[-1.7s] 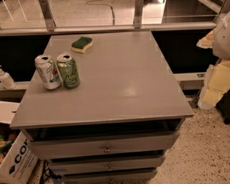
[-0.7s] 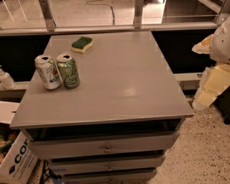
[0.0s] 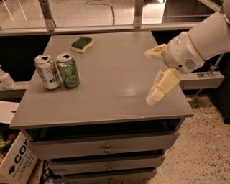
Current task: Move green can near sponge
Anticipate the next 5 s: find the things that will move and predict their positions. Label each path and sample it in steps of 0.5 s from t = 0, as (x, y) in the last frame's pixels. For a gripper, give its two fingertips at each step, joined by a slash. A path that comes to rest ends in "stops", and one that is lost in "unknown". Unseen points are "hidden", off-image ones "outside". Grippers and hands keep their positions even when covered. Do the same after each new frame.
green LaCroix can: (68, 71) (68, 71) (68, 71) (68, 71) (68, 71) (68, 71) (68, 71) (68, 71) (65, 72) (61, 74) (67, 69)
robot gripper: (149, 102)/(146, 54) (146, 102)/(142, 54) (140, 102)/(136, 54) (129, 100)/(124, 54) (110, 99)/(106, 54) (94, 98)/(90, 55) (80, 98)/(78, 55) (70, 98)/(72, 57) (61, 95)/(67, 62) (57, 88)/(62, 65) (63, 80)/(67, 62)

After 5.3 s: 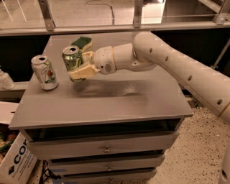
green LaCroix can: (74, 64) (103, 58) (114, 54) (114, 50) (110, 45) (103, 41) (95, 36) (94, 36) (93, 38) stops
robot gripper: (69, 74)/(74, 57) (97, 67)/(102, 51) (107, 62)/(113, 48) (107, 58)/(113, 44) (103, 52)/(110, 40) (96, 48)/(103, 36) (88, 42)/(96, 32) (87, 42)/(95, 32) (86, 43)/(94, 34) stops

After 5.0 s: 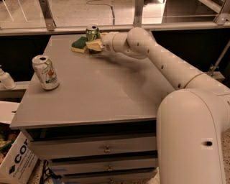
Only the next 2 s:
robot gripper: (87, 44)/(95, 35) (86, 45)/(95, 34) (89, 46)/(100, 33) (93, 48)/(108, 31) (96, 50)/(116, 29)

